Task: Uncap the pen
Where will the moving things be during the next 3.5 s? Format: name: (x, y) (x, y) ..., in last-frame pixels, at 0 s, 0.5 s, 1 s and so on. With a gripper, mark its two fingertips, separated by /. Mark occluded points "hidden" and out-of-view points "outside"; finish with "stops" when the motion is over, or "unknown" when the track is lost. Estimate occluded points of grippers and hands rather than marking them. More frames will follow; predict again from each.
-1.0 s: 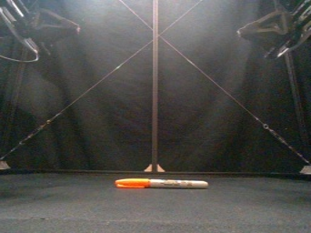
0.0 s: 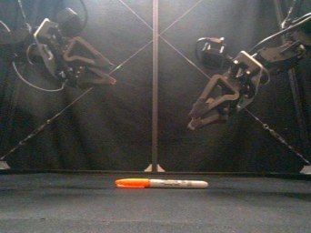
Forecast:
orange pen cap: (132, 183) (132, 183) (133, 183) (128, 159) (125, 130) (125, 121) (125, 121) (115, 122)
gray marker pen body: (169, 184) (169, 184) (168, 184) (163, 160) (157, 133) (156, 124) (156, 124) (168, 124)
robot's left gripper: (105, 74)/(99, 58) (109, 92)/(103, 77) (110, 93)/(105, 78) (114, 90)/(110, 74) (114, 99)/(109, 84) (119, 112)/(116, 100) (119, 111)/(118, 105) (108, 115)/(106, 110)
robot's right gripper: (197, 102)/(194, 115) (187, 144)/(185, 152) (191, 168)/(188, 171) (186, 154)/(184, 156) (172, 119)/(172, 122) (172, 113)/(171, 116) (172, 113)/(171, 116) (182, 114)/(180, 117)

